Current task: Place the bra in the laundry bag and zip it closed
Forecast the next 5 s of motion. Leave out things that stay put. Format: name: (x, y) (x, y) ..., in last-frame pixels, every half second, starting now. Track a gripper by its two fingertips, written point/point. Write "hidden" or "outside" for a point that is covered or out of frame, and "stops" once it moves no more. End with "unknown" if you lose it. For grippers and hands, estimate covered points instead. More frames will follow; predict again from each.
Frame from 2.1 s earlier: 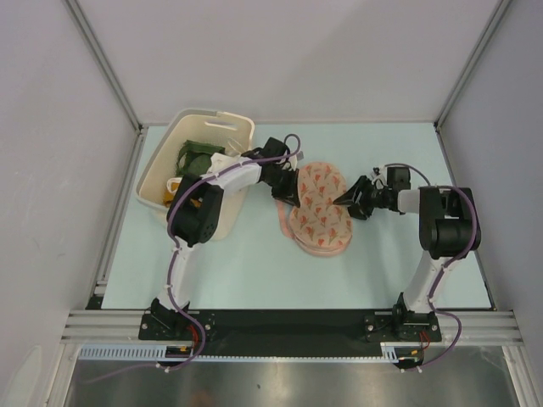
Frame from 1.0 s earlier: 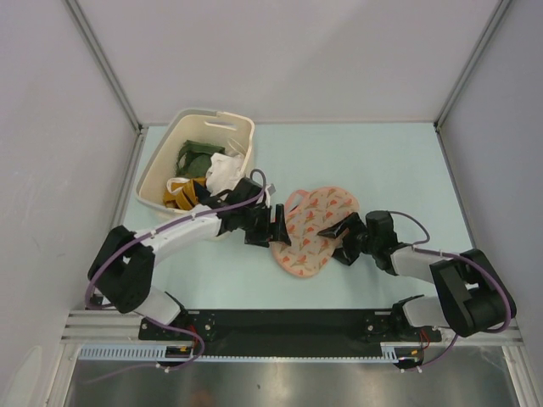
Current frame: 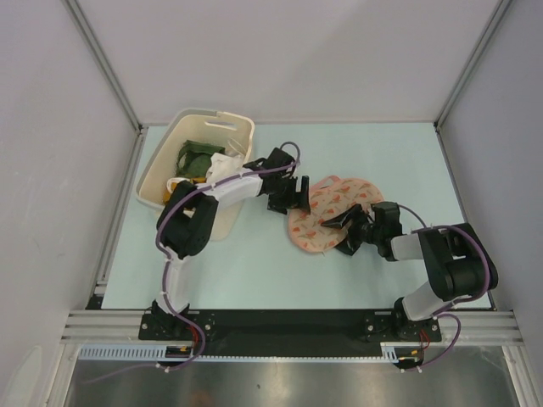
pink patterned laundry bag: (333, 214) (333, 210) (336, 206) (336, 204) (337, 204) (339, 201) (339, 204) (339, 207) (338, 206) stops
robot's left gripper: (287, 213)/(309, 212) (285, 226)/(301, 231) (306, 238)/(322, 245) (308, 240)/(319, 244) (311, 238)/(325, 242) (317, 236)/(317, 236) (312, 242)/(320, 244) (306, 246)/(319, 251) (311, 252)/(320, 255) (312, 244)/(326, 248) (310, 240)/(322, 243)
robot's right gripper: (323, 224)/(329, 241) (322, 221)/(327, 235) (324, 222)/(326, 231) (323, 222)/(324, 230) (324, 223)/(325, 231) (323, 225)/(324, 230) (324, 226)/(325, 234) (348, 228)/(354, 249) (343, 223)/(345, 229) stops

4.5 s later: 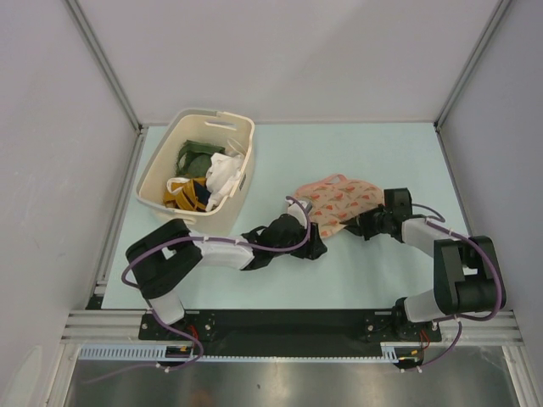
pink patterned laundry bag: (337, 204) (336, 204) (334, 204) (333, 204) (337, 205) (340, 207) (343, 212) (344, 214) (342, 212) (340, 208) (339, 206)
robot's left gripper: (312, 245)/(326, 248) (310, 241)/(322, 243) (310, 237)/(318, 239) (312, 233)/(312, 233) (312, 242)/(312, 242) (334, 246)/(334, 246) (336, 262)/(336, 262) (331, 263)/(331, 263) (310, 250)/(324, 257) (314, 239)/(324, 245) (319, 237)/(329, 241)
robot's right gripper: (342, 224)/(342, 225) (341, 226)/(342, 227) (340, 225)/(340, 227) (338, 226)/(338, 226) (345, 229)/(345, 229) (350, 213)/(356, 223) (341, 234)/(351, 249) (333, 240)/(335, 246) (332, 234)/(333, 238) (333, 226)/(333, 230) (332, 223)/(333, 227)

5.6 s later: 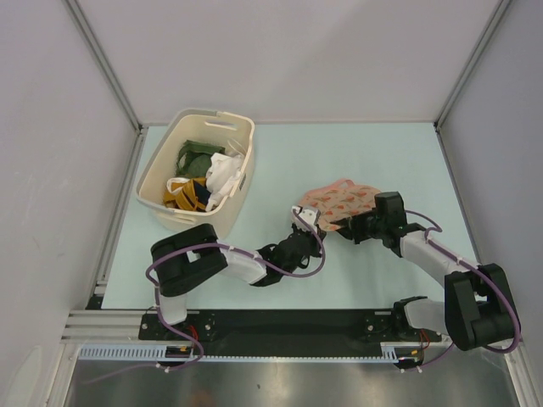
pink patterned laundry bag: (339, 205) (345, 206) (346, 209) (348, 211) (349, 211) (331, 202) (322, 198) (322, 202) (319, 208) (314, 211) (317, 218)
dark red bra: hidden hidden (341, 205) (344, 208) (344, 208) (327, 200) (319, 198) (319, 200) hidden hidden hidden
robot's left gripper: (324, 231)/(324, 231) (318, 241)/(318, 241) (334, 262)/(334, 262) (344, 266)/(344, 266) (341, 262)/(341, 262) (311, 244)/(311, 244) (331, 244)/(331, 244) (337, 248)/(337, 248) (305, 237)/(305, 237) (316, 236)/(316, 236) (329, 244)/(329, 244)
robot's right gripper: (332, 224)/(333, 227) (343, 224)/(343, 225) (350, 232)/(355, 237) (346, 242)/(356, 257) (351, 249)/(351, 249) (352, 231)/(352, 231) (344, 233)/(354, 247) (343, 235)/(343, 236) (351, 237)/(351, 237) (350, 226)/(359, 240) (342, 231)/(347, 240)

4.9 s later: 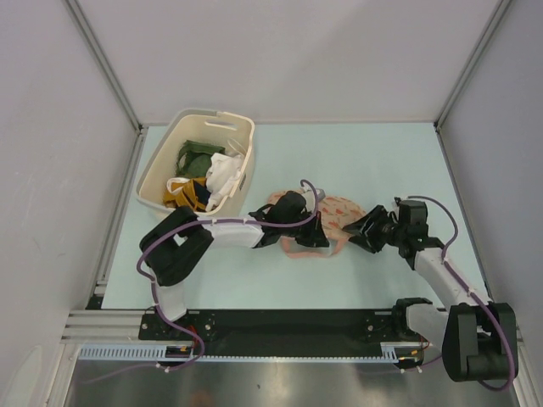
pink patterned laundry bag: (316, 217) (318, 220) (323, 221) (325, 224) (332, 217) (339, 215) (349, 213) (349, 213) (350, 215) (342, 216) (322, 211)
robot's left gripper: (328, 244)/(328, 244) (333, 243)/(333, 243) (338, 247)/(338, 247) (324, 253)/(324, 253) (294, 247)/(294, 247) (314, 250)/(314, 250) (332, 254)/(332, 254) (330, 258)/(330, 258) (329, 261)/(329, 261) (312, 260)/(312, 260) (309, 255)/(309, 255)
robot's right gripper: (344, 229)/(350, 238) (340, 233)/(346, 243) (341, 239)/(346, 249) (350, 243)/(350, 243) (364, 233)/(364, 233) (353, 224)/(362, 234) (332, 244)/(338, 253) (334, 245)/(336, 248) (336, 239)/(341, 249) (344, 245)/(344, 245) (335, 224)/(339, 229)

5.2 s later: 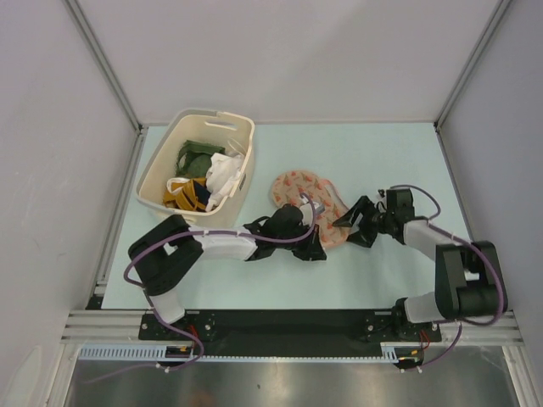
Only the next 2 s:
robot's left gripper: (325, 256)/(325, 256) (331, 255)/(331, 255) (313, 253)/(313, 253) (294, 238)/(306, 244) (284, 246)/(305, 263)
robot's right gripper: (334, 224)/(345, 238) (338, 239)/(342, 246) (344, 241)/(344, 241) (343, 240)/(351, 248) (327, 247)/(351, 252)

